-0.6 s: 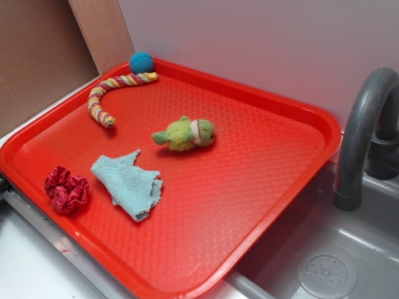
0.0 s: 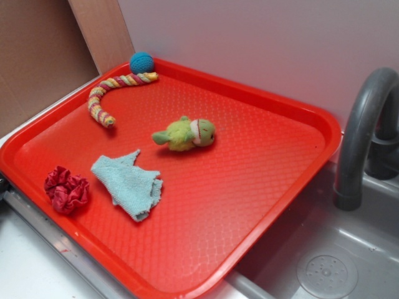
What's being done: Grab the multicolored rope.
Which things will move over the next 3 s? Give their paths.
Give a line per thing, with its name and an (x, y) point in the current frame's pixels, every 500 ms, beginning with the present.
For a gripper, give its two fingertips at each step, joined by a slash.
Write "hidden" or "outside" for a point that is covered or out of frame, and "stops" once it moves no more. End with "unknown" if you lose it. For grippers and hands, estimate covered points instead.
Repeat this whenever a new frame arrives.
robot's right gripper: outside outside outside/(36, 23) (54, 84)/(88, 62) (71, 116)/(104, 96) (78, 120)/(105, 104) (77, 104)/(94, 97)

